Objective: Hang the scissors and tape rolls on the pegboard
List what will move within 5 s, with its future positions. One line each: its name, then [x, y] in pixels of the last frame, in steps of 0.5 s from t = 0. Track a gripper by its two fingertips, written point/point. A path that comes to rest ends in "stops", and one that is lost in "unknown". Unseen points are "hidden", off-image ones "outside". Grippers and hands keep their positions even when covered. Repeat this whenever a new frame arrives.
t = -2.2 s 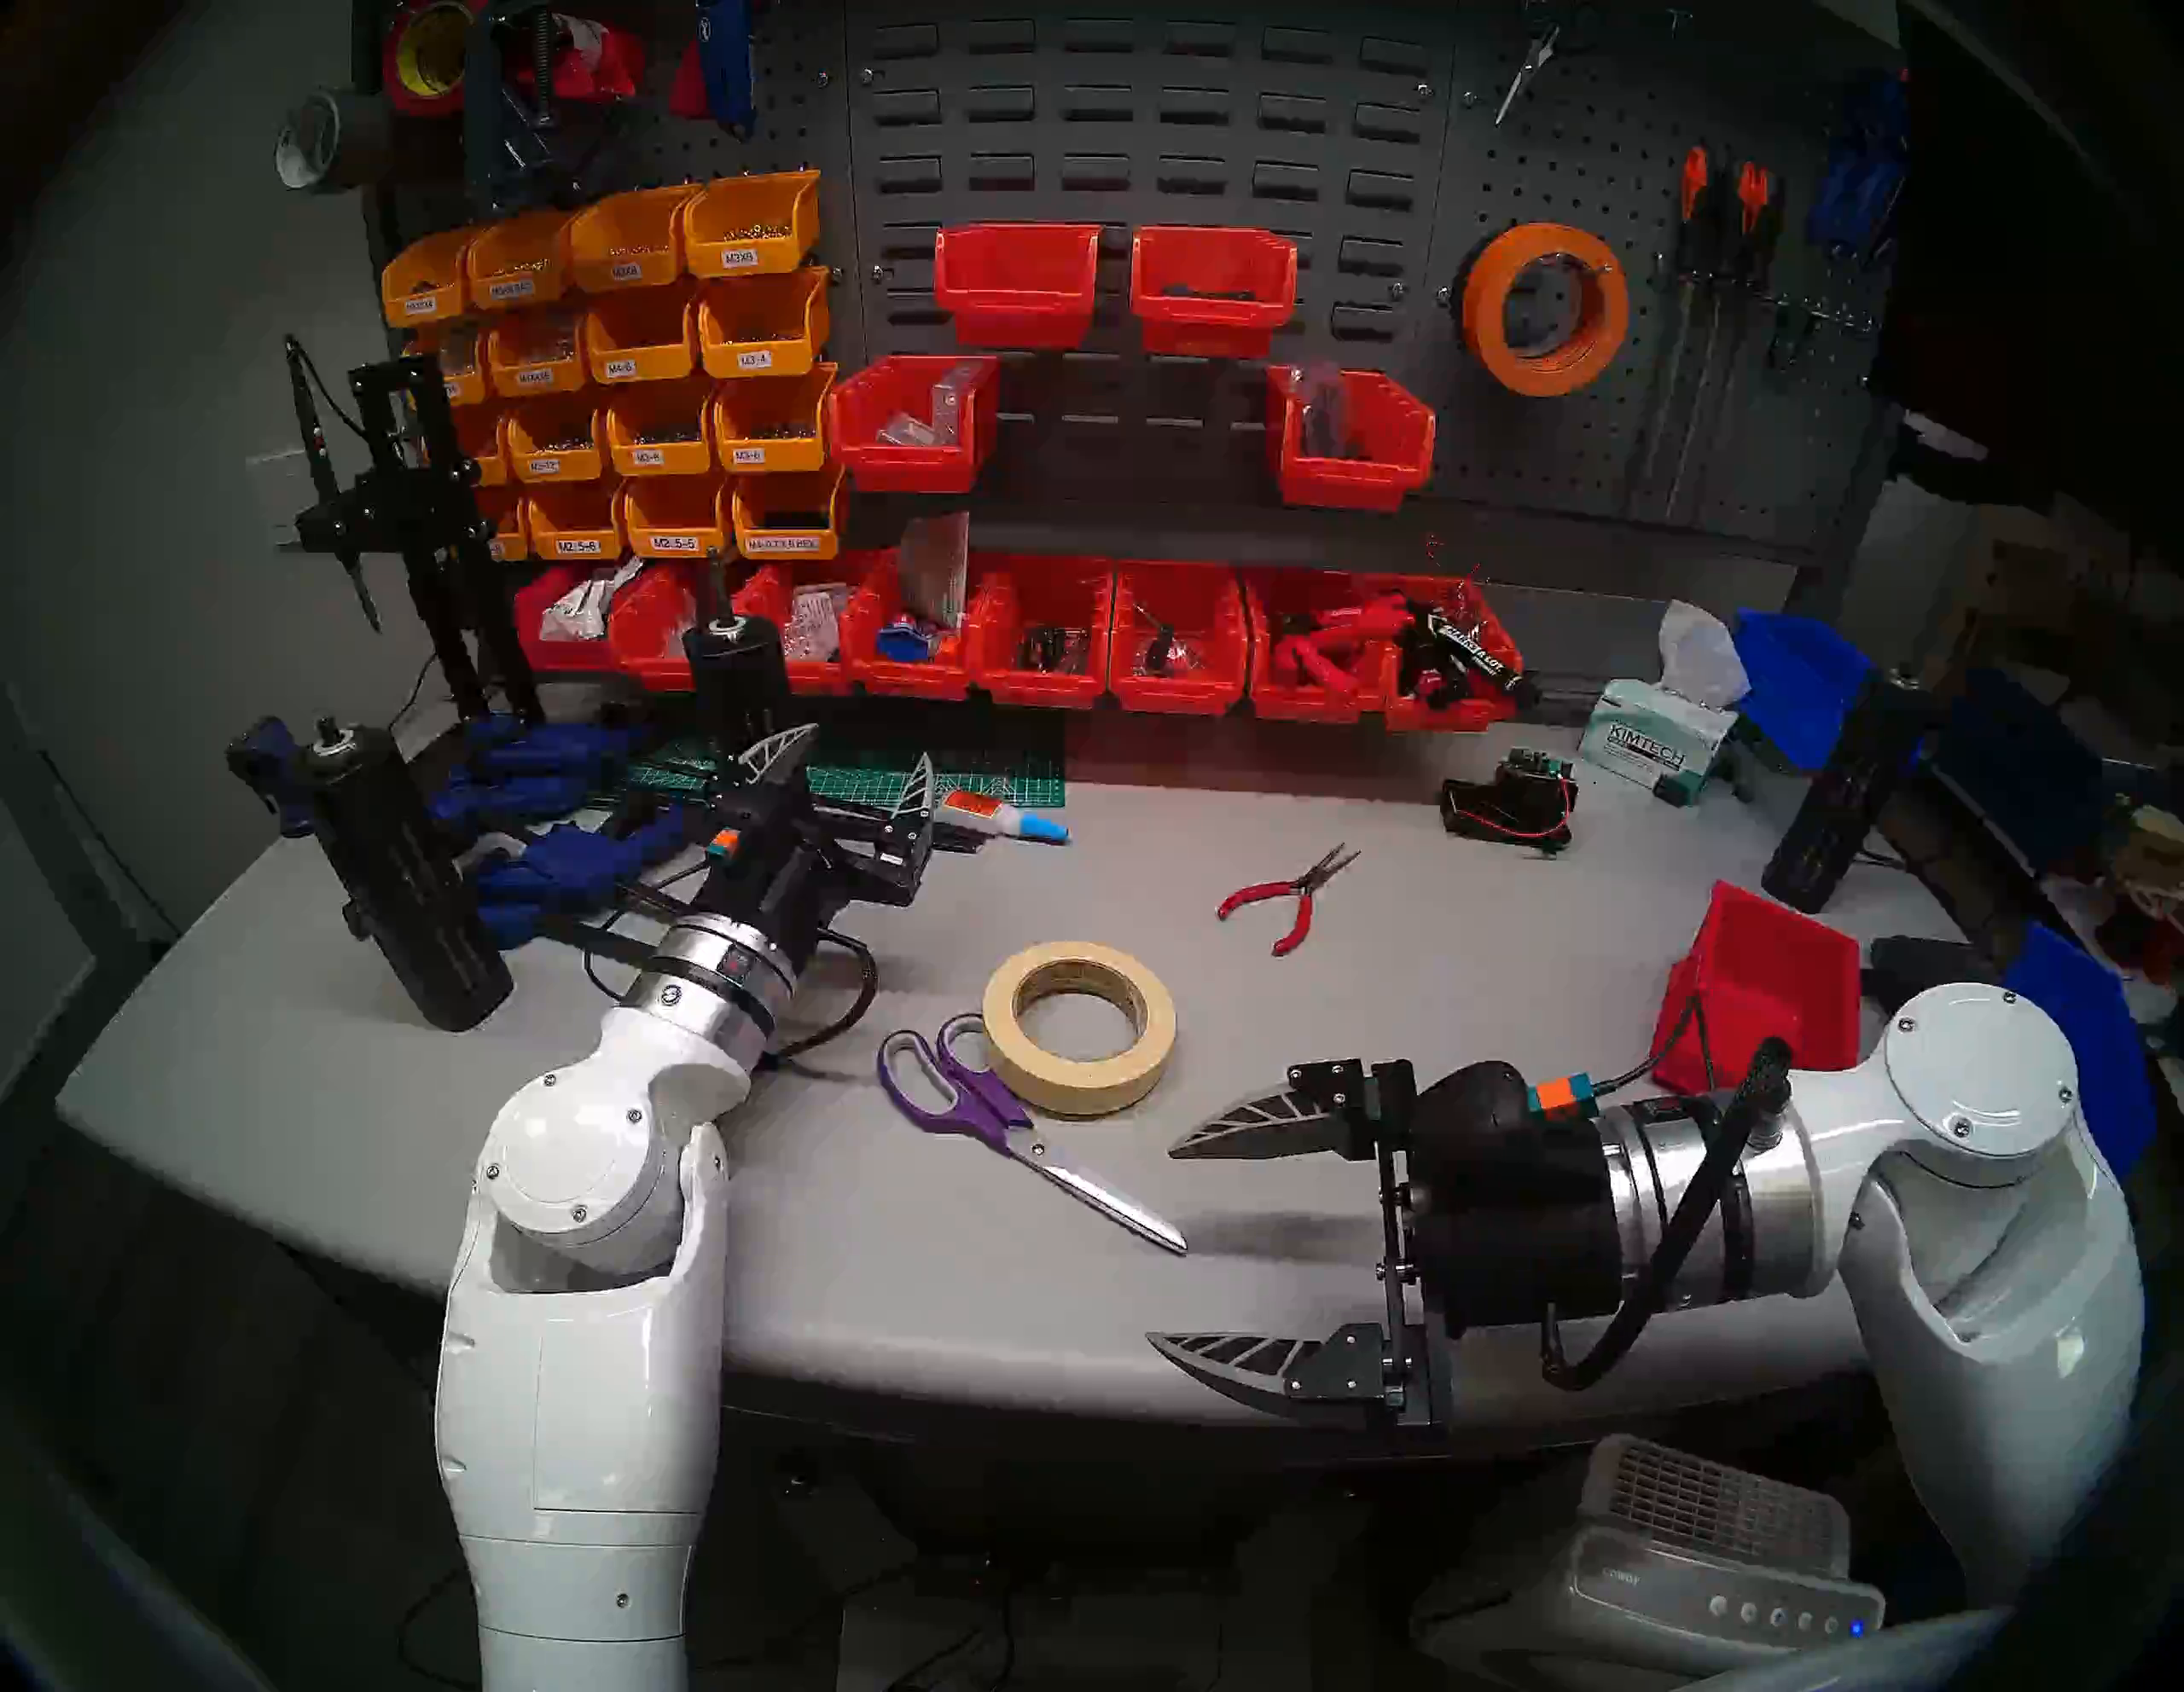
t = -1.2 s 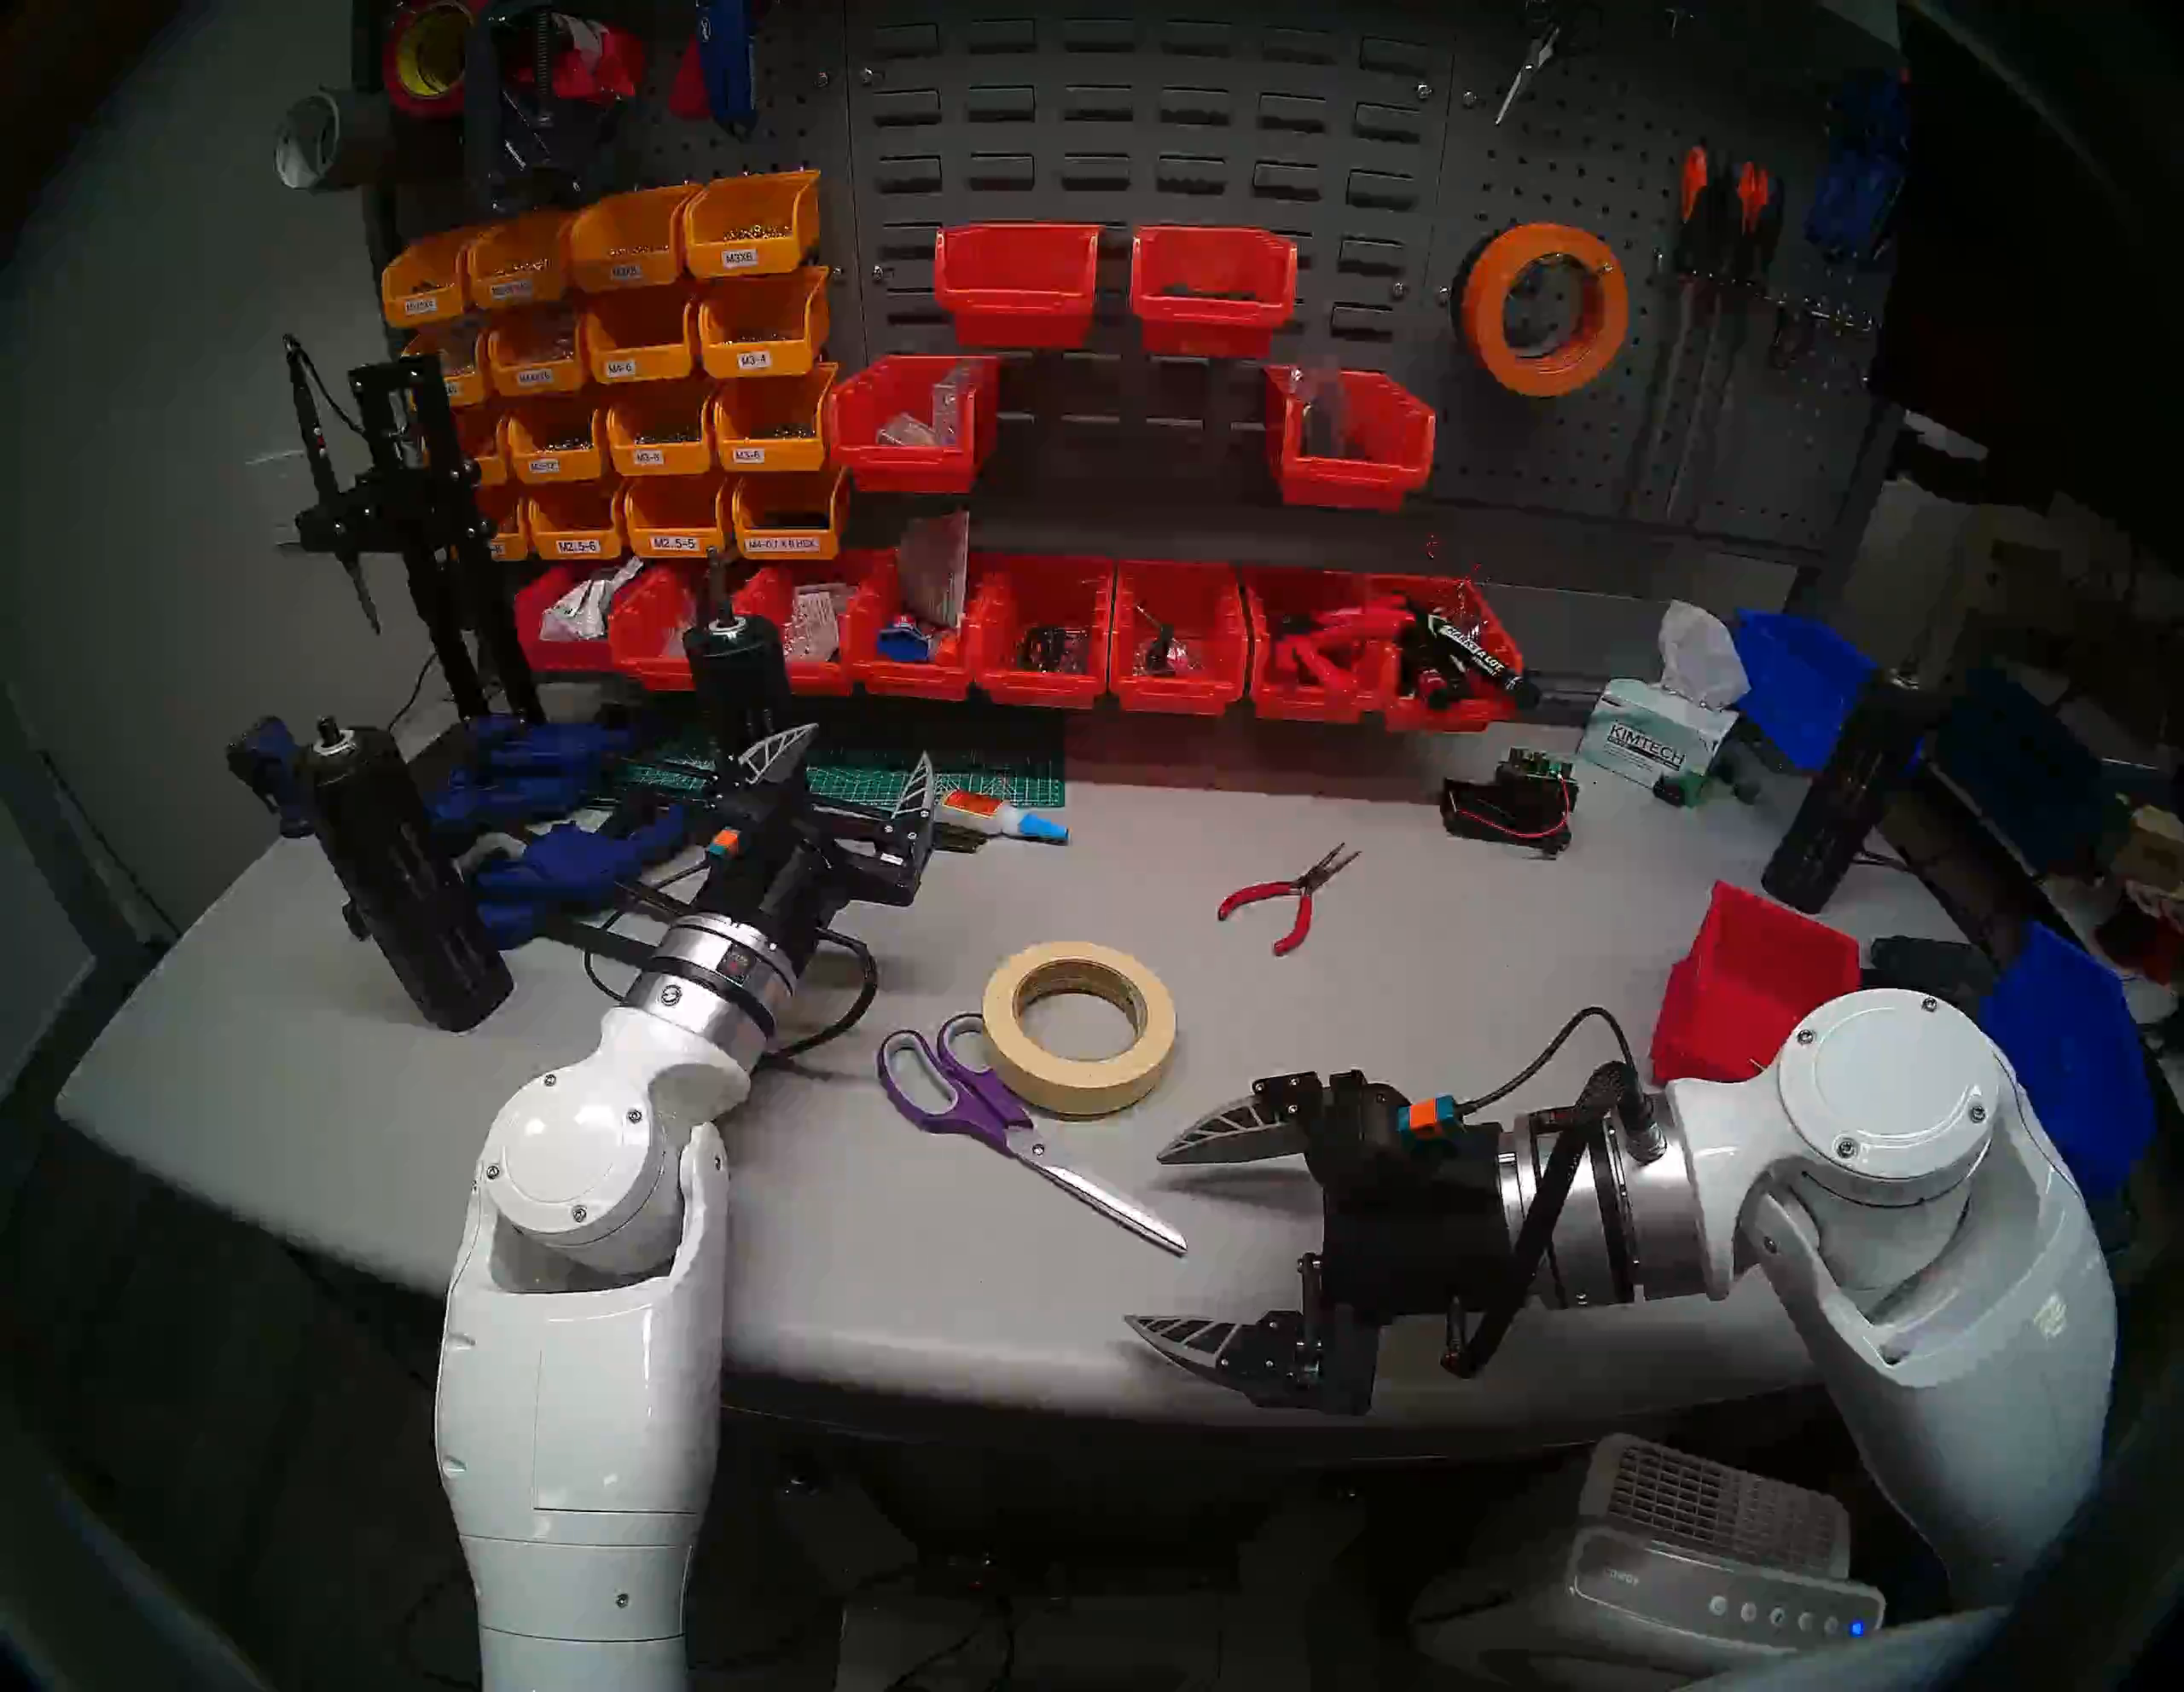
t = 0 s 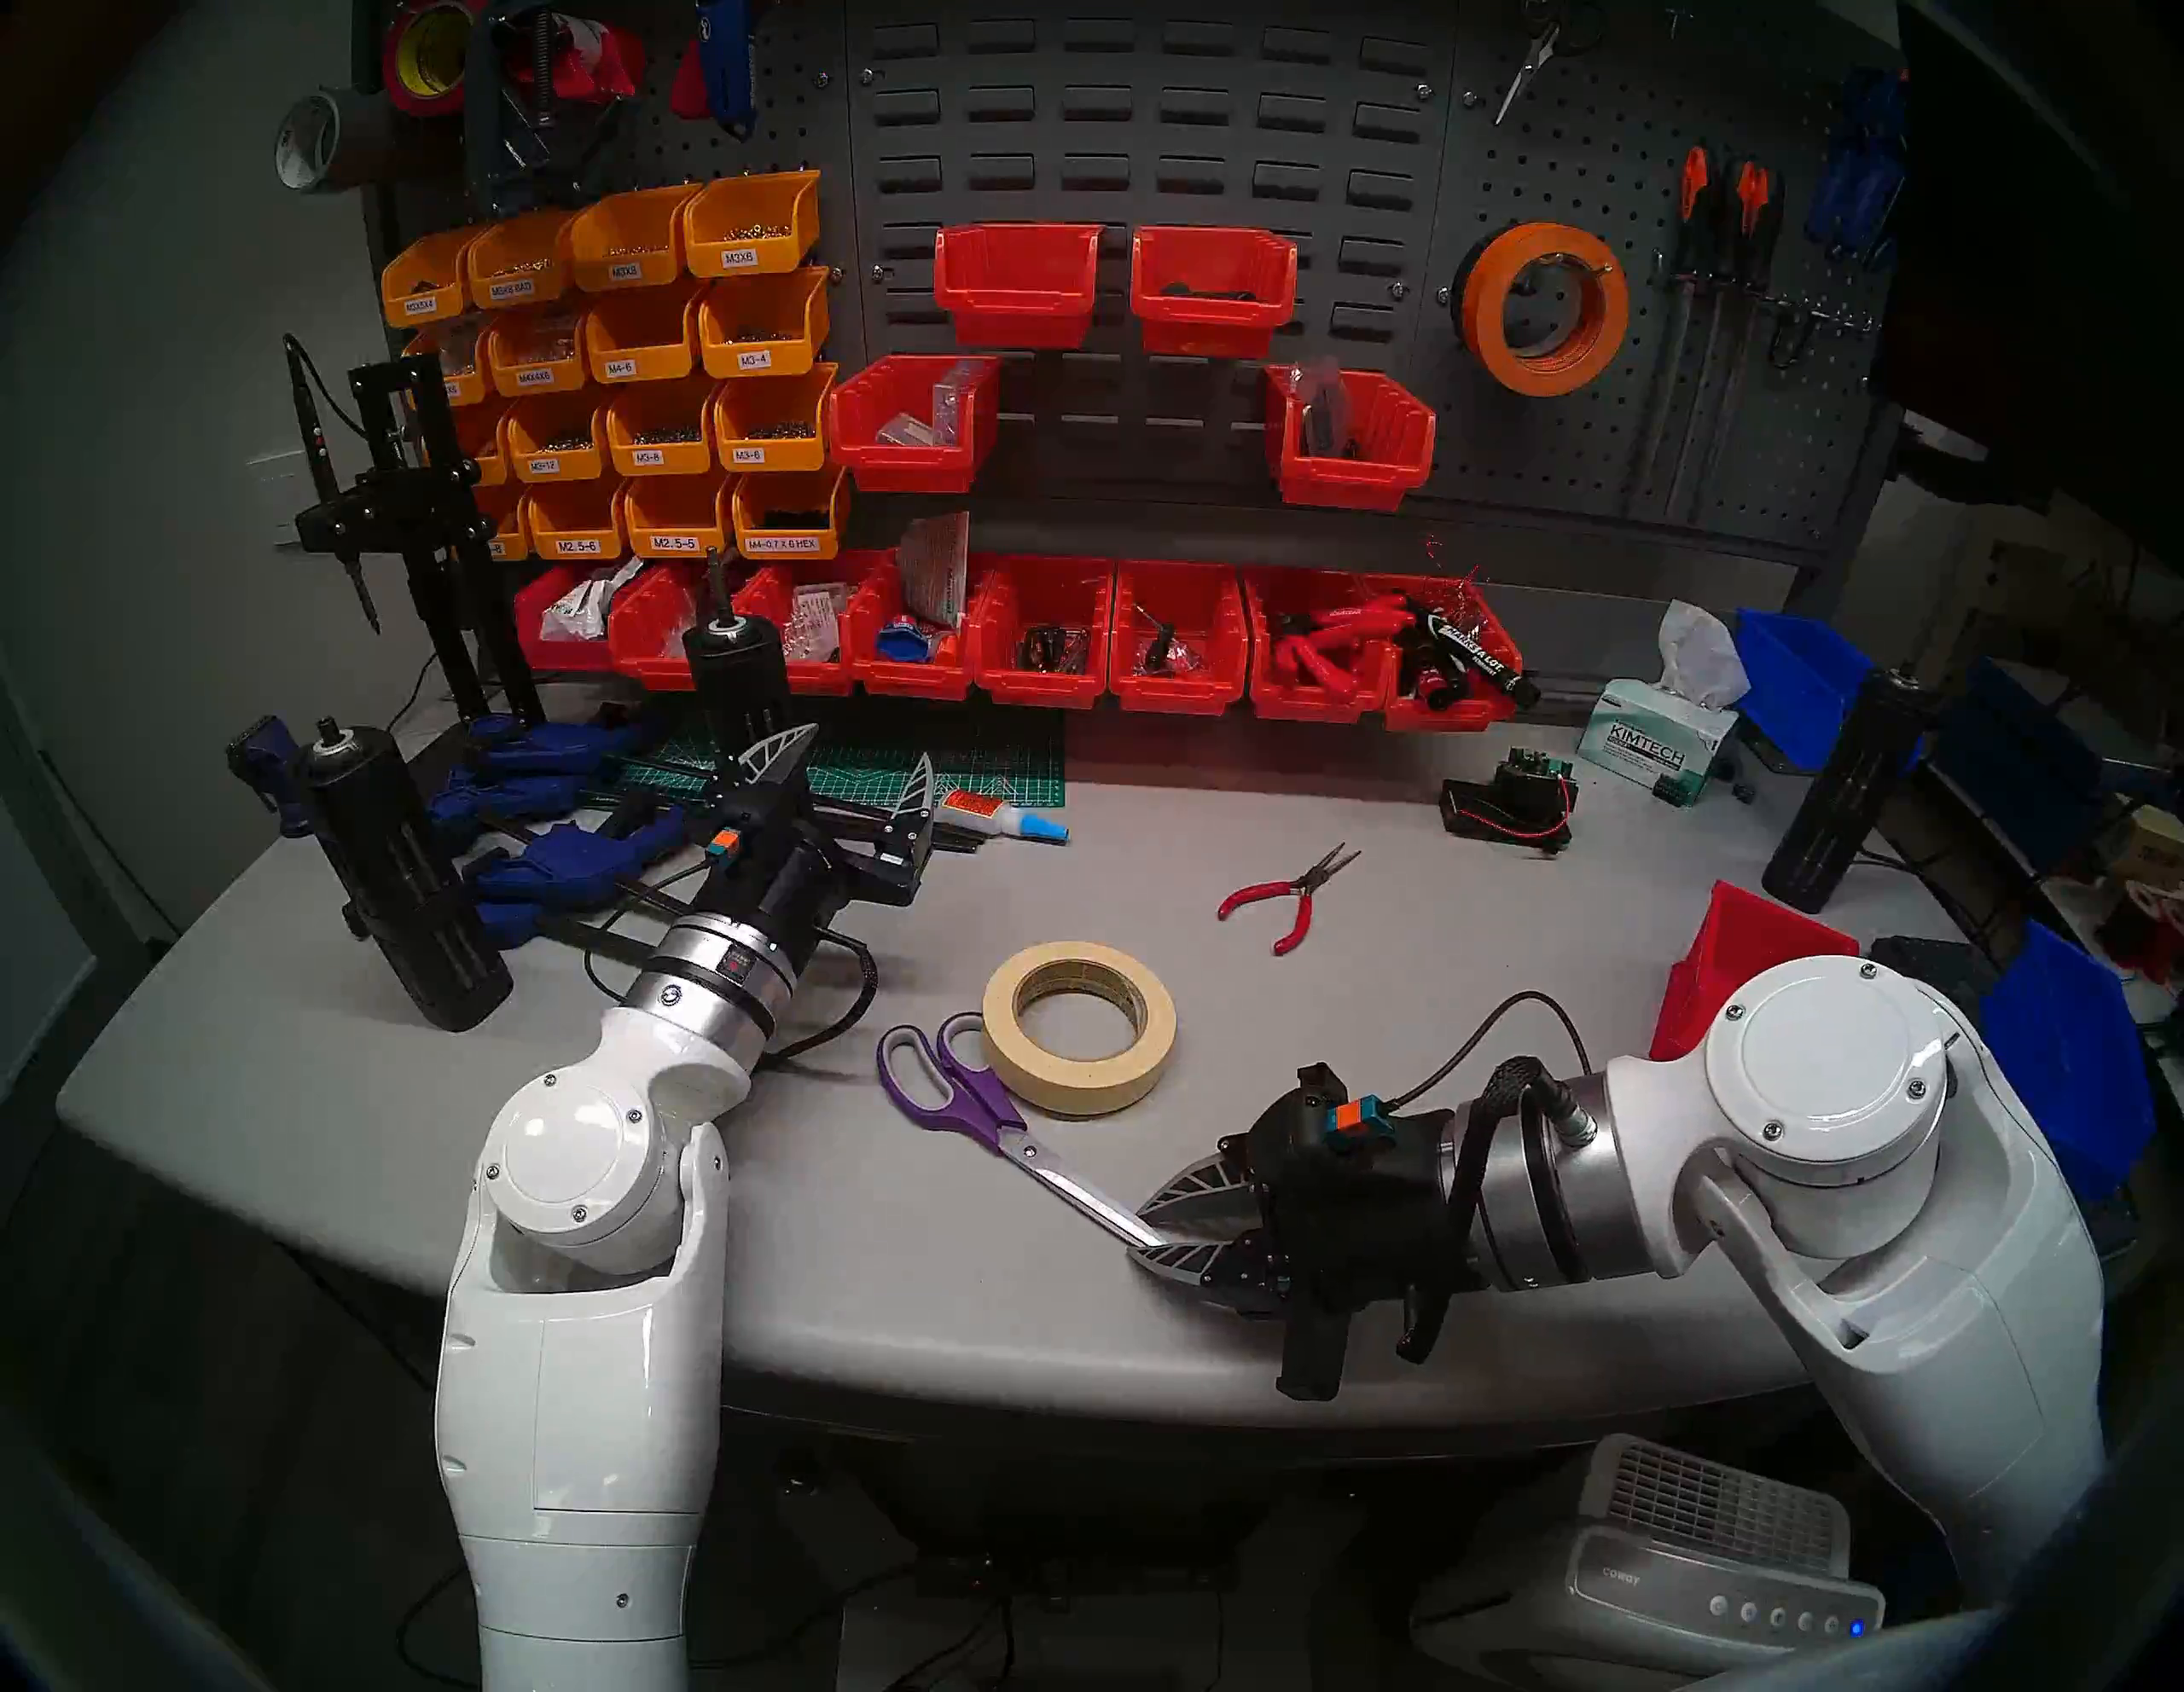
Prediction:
purple-handled scissors: [1003, 1129] [981, 1139] [958, 1149] [961, 1114] [993, 1060] [1061, 982] [1125, 950] [1155, 996] [1165, 1024] stops
robot's right gripper: [1209, 1196]/[1199, 1271] [1205, 1201]/[1200, 1243] [1210, 1202]/[1210, 1206] [1209, 1143]/[1208, 1147] [1254, 1065]/[1254, 1069] [1309, 958]/[1308, 962] [1363, 899]/[1362, 903] [1395, 1007]/[1394, 1010] [1430, 1111]/[1430, 1114] [1379, 1156]/[1379, 1160] [1327, 1087]/[1310, 1184]

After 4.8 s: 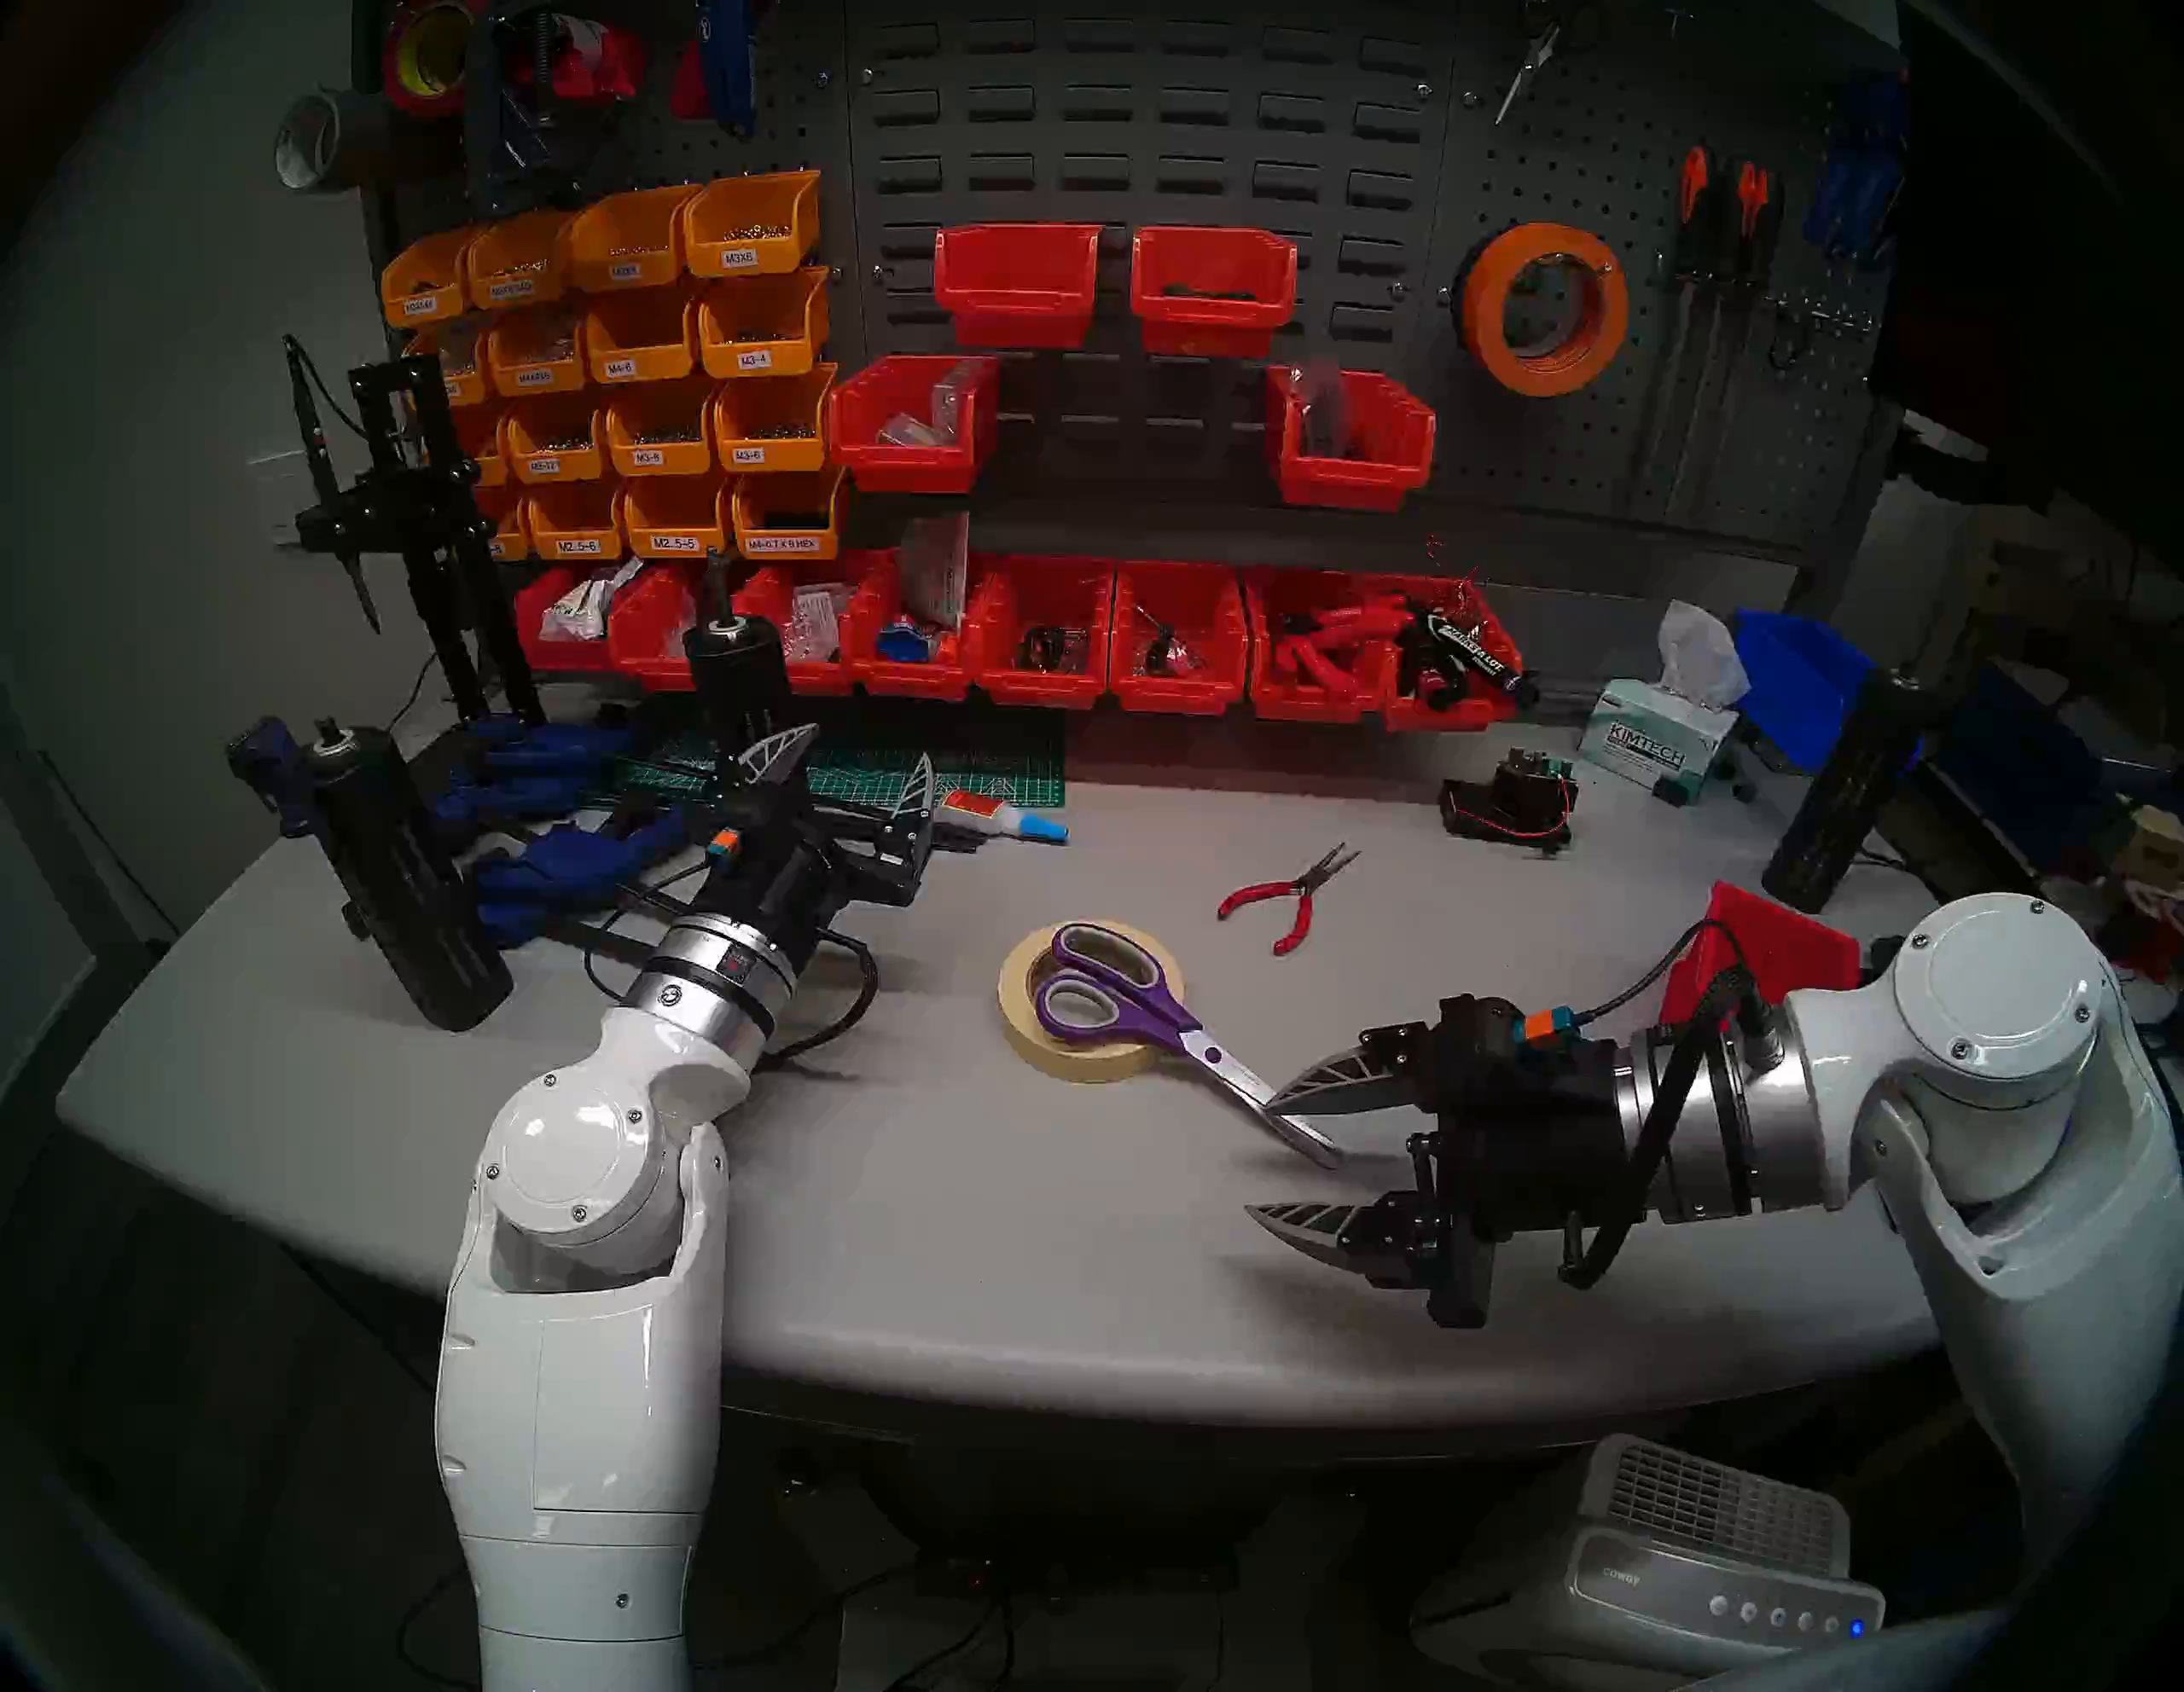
purple-handled scissors: [1167, 1030] [1167, 1030] [1167, 1030] [1166, 1030] [1163, 1030] [1178, 1021] [1205, 952] [1265, 779] [1380, 597] [1501, 478] [1592, 409]
robot's right gripper: [1336, 1131]/[1330, 1183] [1310, 1061]/[1288, 1153] [1293, 1036]/[1266, 1119] [1270, 1032]/[1243, 1113] [1263, 1024]/[1239, 1095] [1271, 1044]/[1264, 1063] [1300, 983]/[1299, 987] [1372, 823]/[1370, 826] [1487, 660]/[1484, 663] [1622, 559]/[1619, 561] [1669, 496]/[1665, 497]

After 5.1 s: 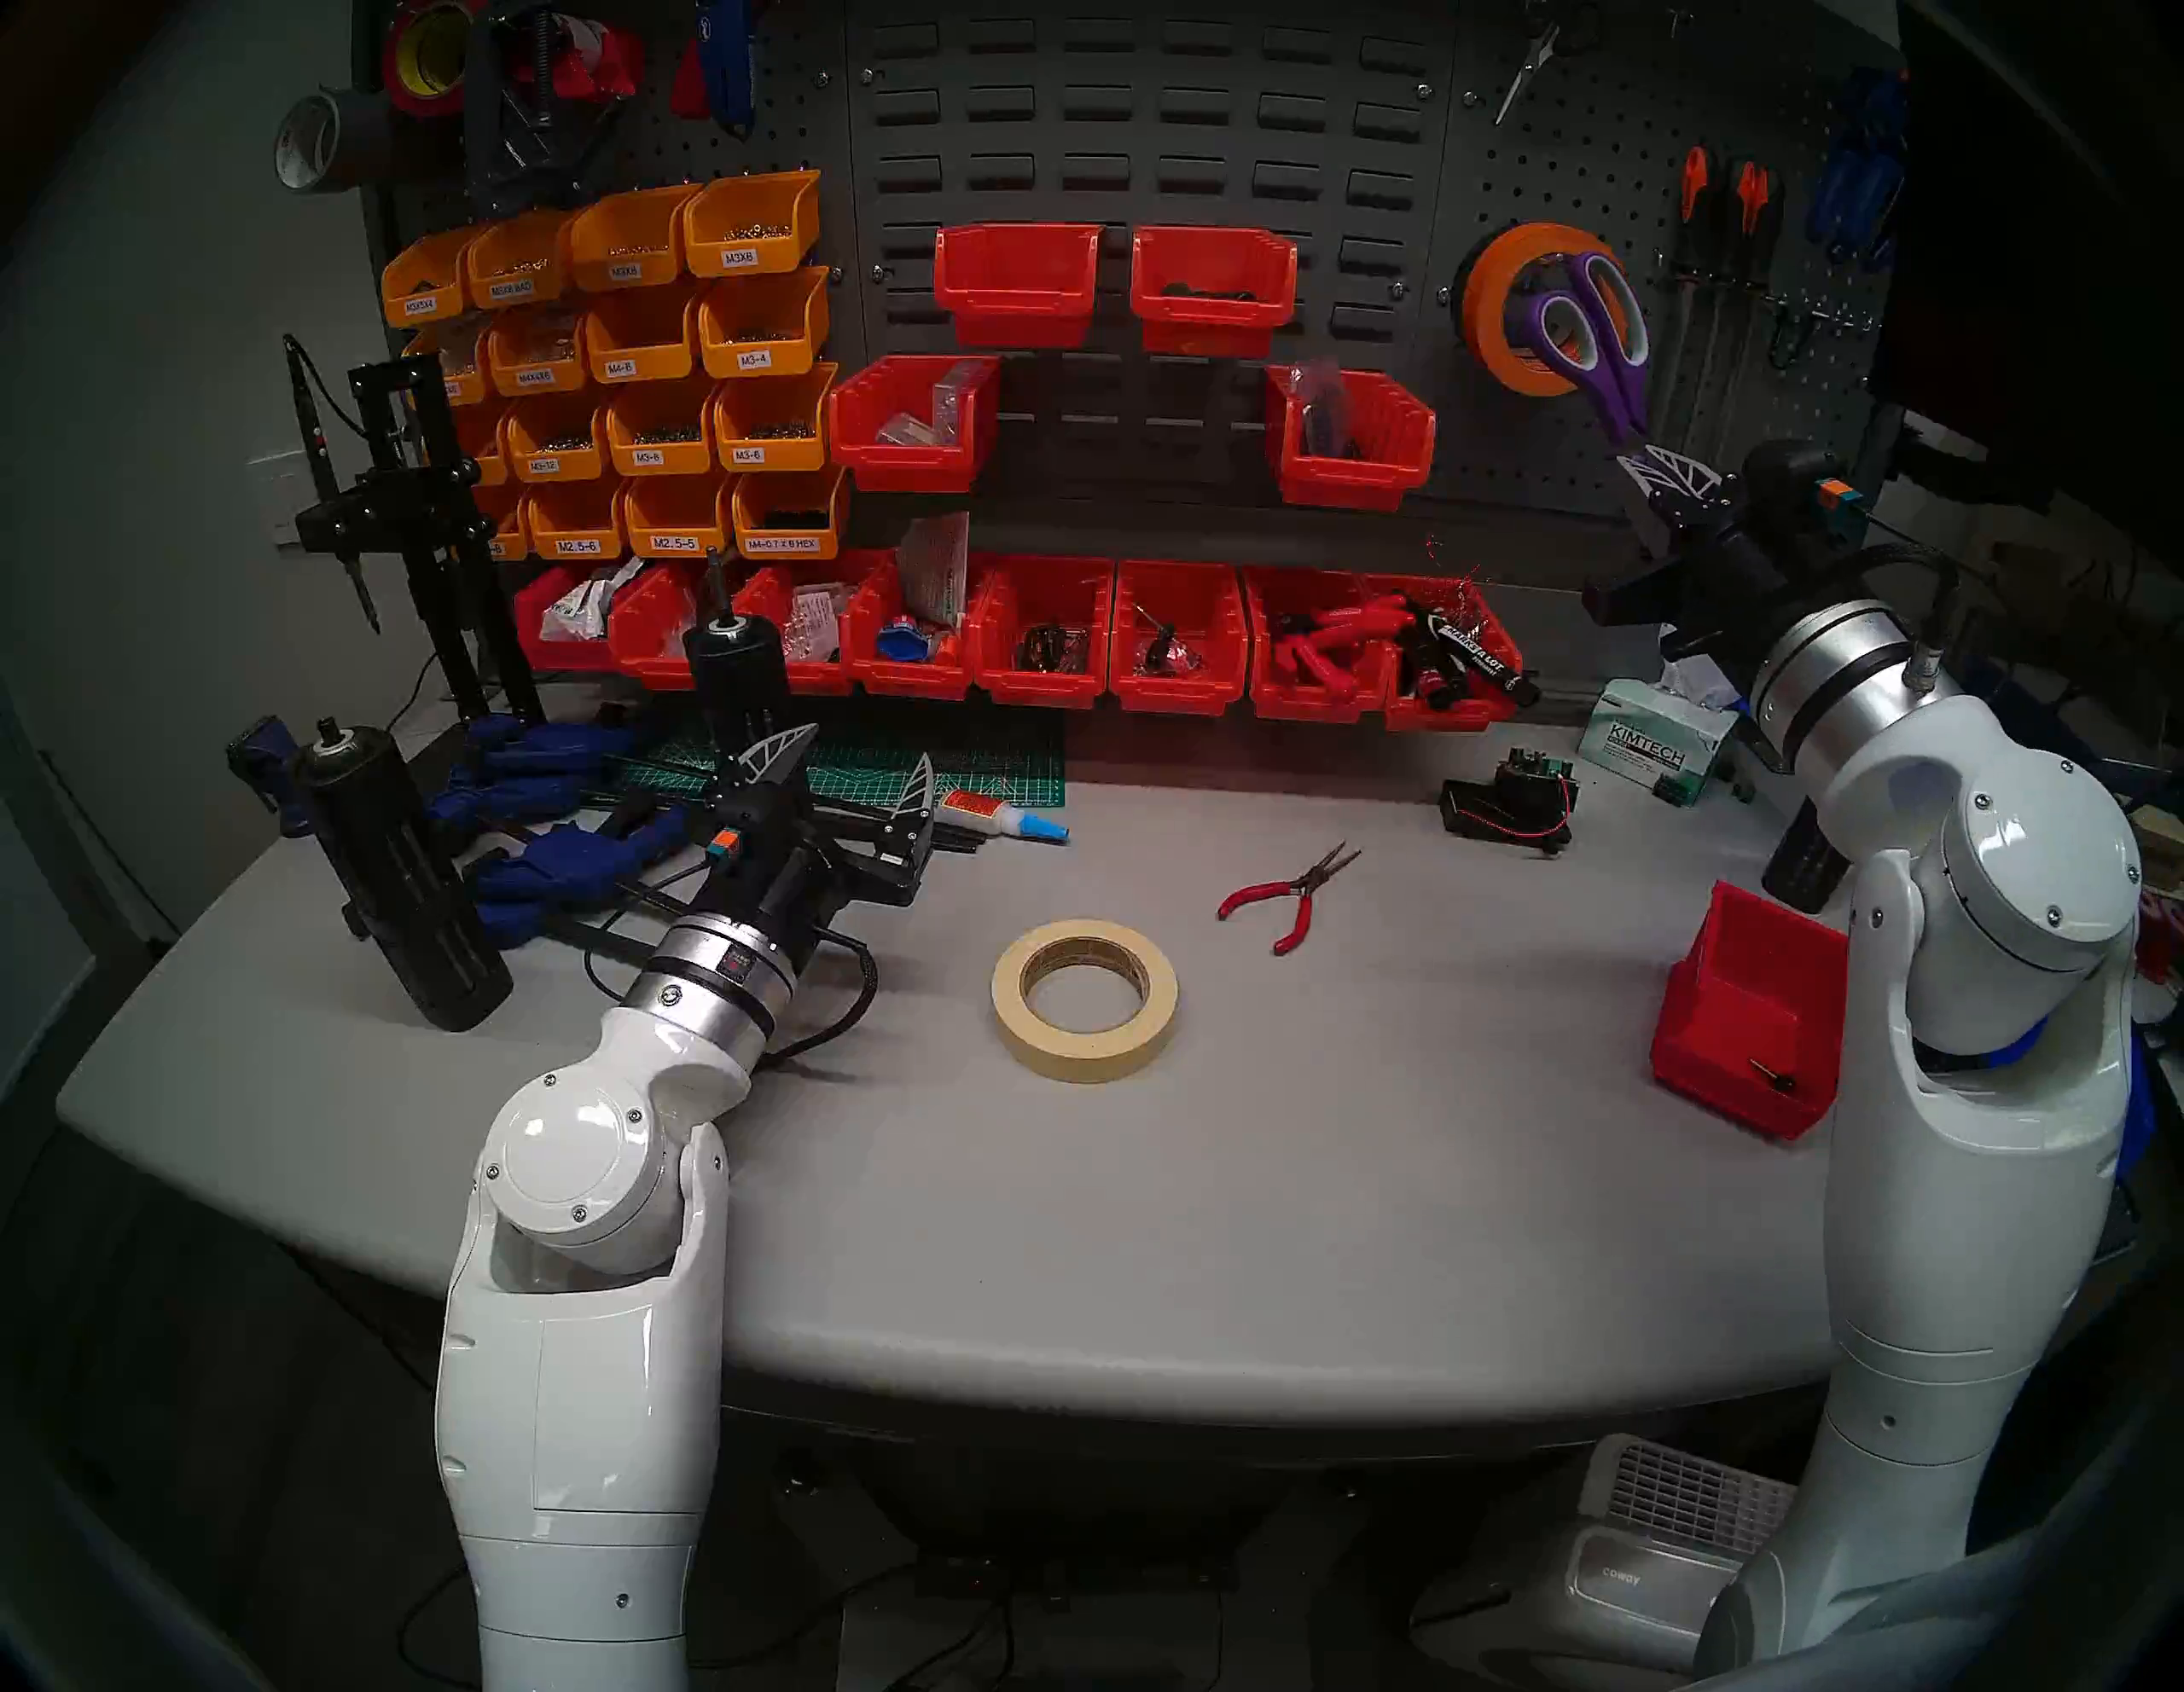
purple-handled scissors: [1611, 396] [1606, 380] [1602, 364] [1590, 361] [1573, 366] [1556, 371] [1542, 371] [1528, 370] [1515, 368] stops
robot's right gripper: [1674, 495]/[1670, 496] [1676, 477]/[1672, 478] [1665, 438]/[1662, 439] [1623, 431]/[1619, 431] [1626, 424]/[1622, 425] [1600, 430]/[1597, 431] [1584, 437]/[1581, 438] [1595, 440]/[1592, 441] [1633, 430]/[1544, 453] [1653, 434]/[1534, 464] [1641, 491]/[1522, 535]

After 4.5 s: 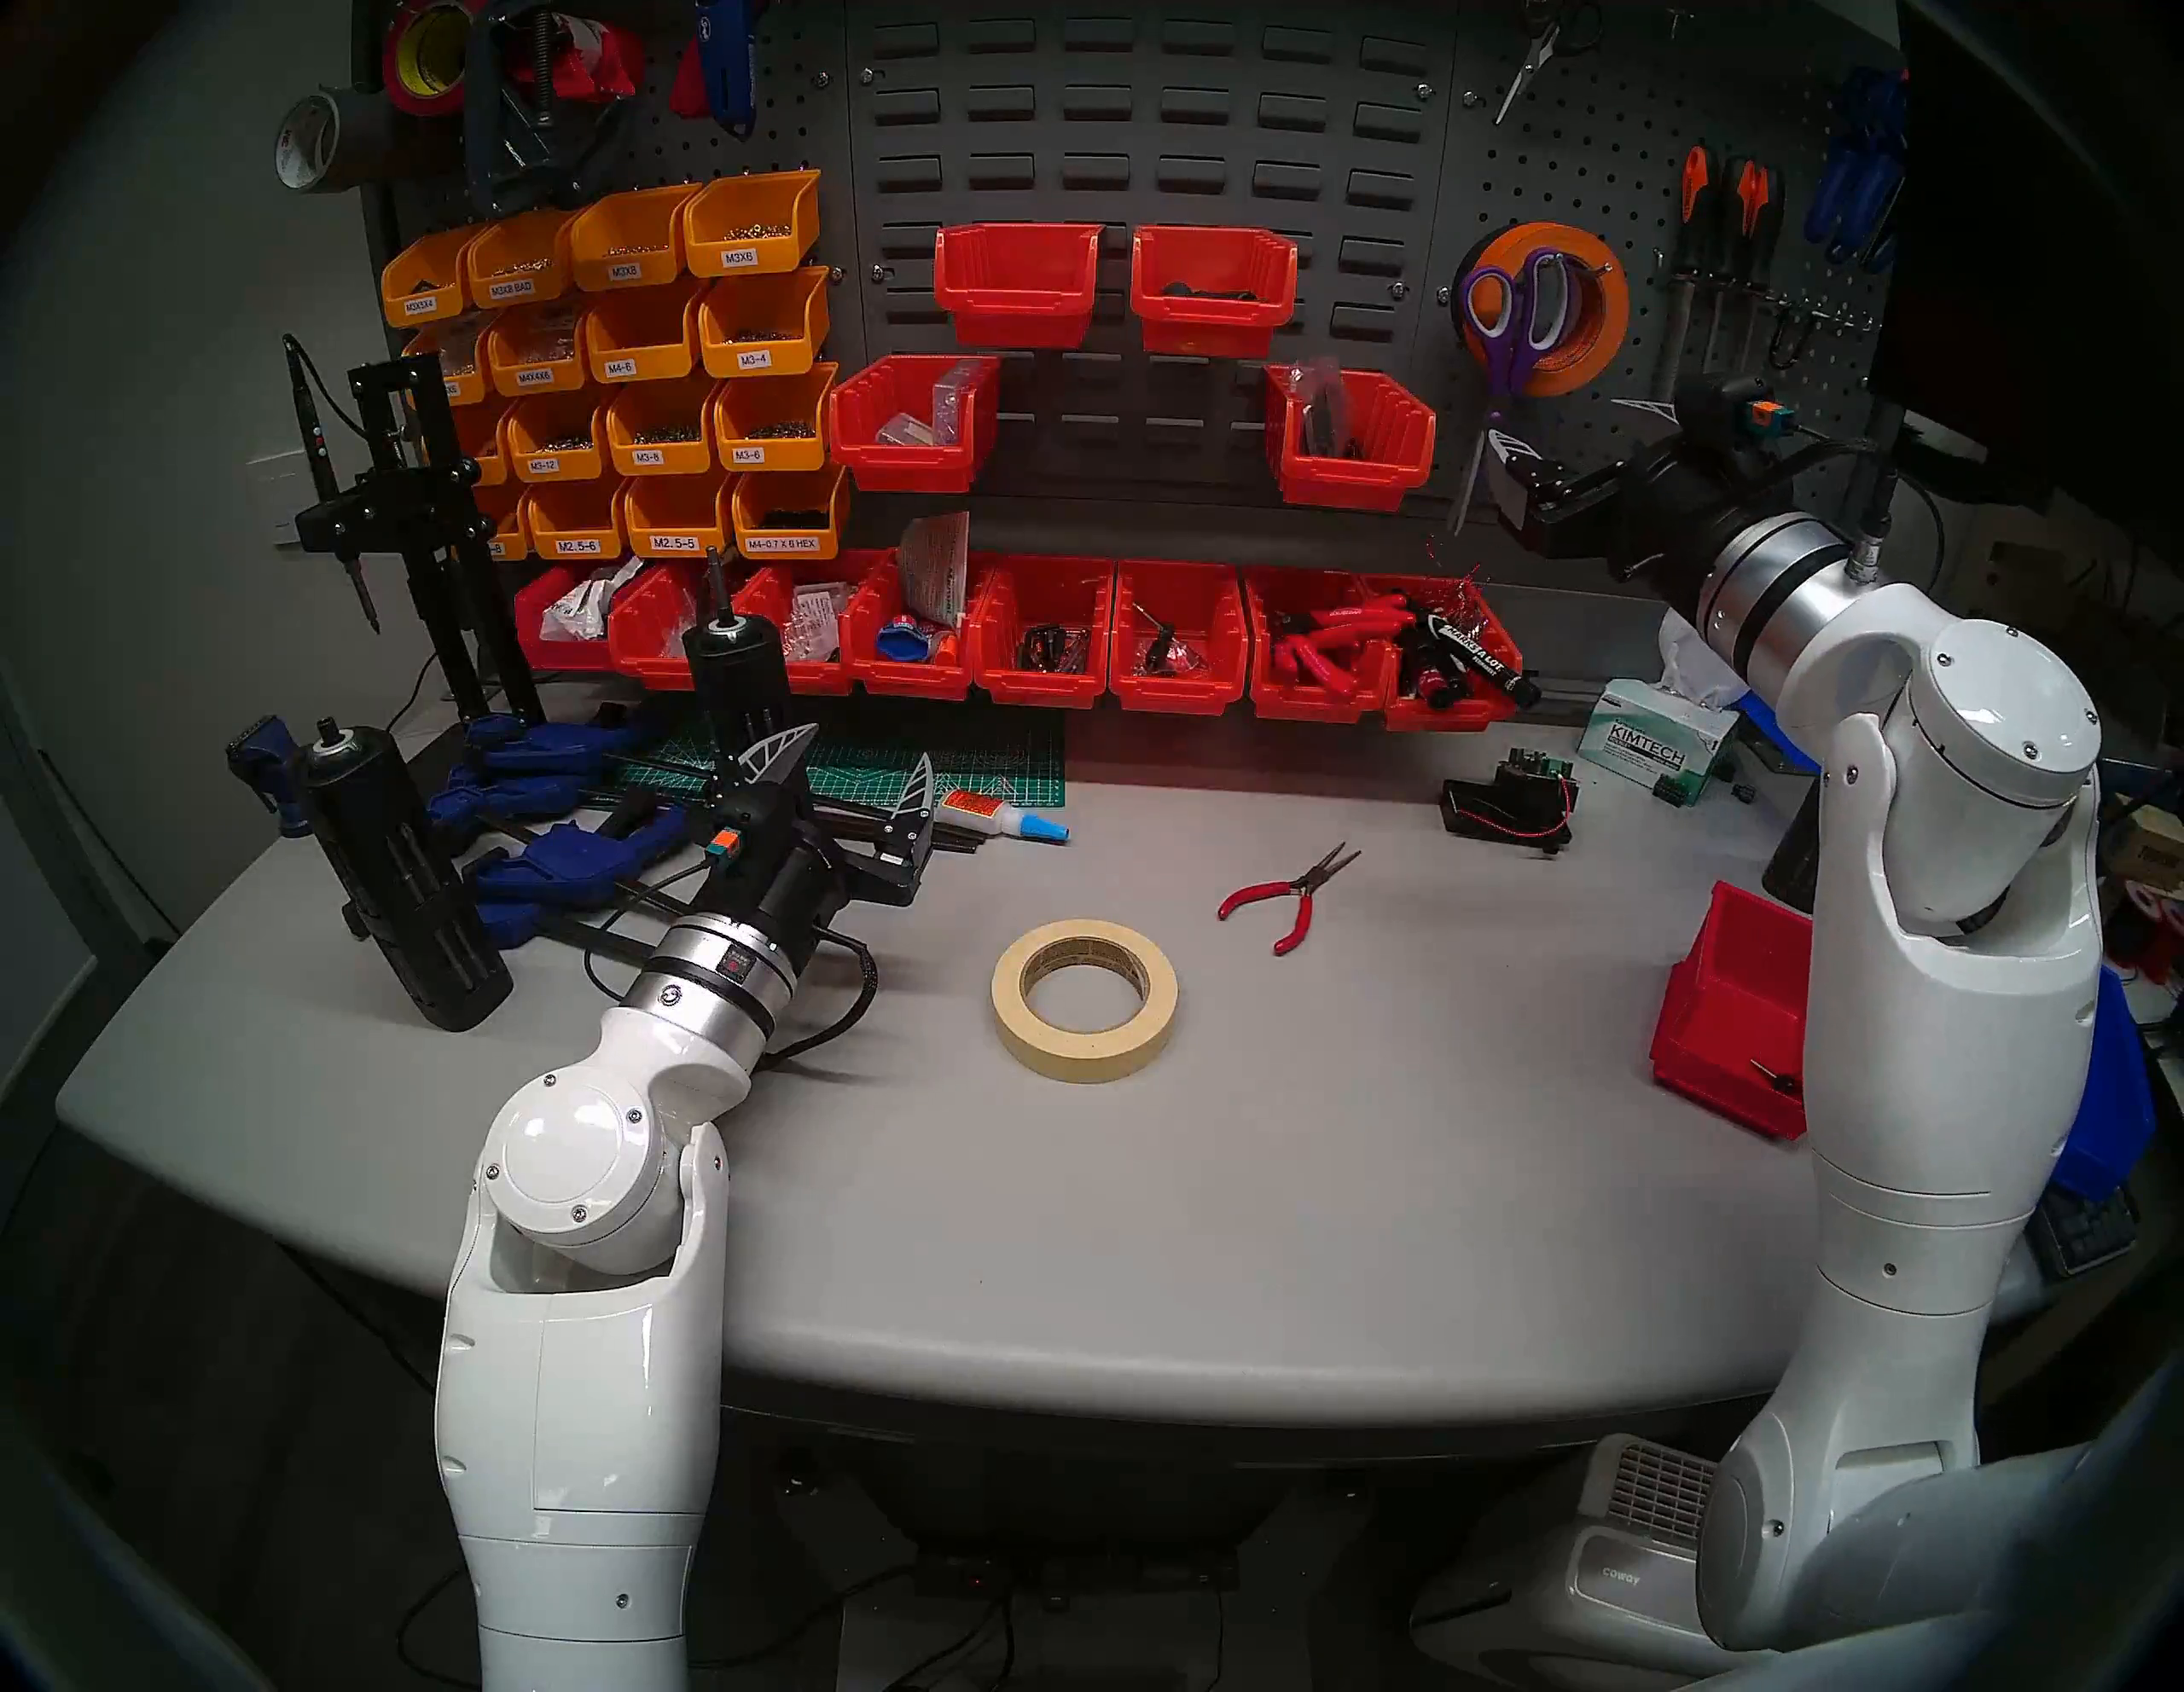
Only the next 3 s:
robot's right gripper: [1653, 434]/[1534, 464] [1641, 491]/[1522, 535] [1612, 619]/[1505, 665] [1516, 745]/[1416, 795] [1481, 818]/[1368, 866] [1501, 843]/[1374, 884] [1518, 856]/[1388, 892]

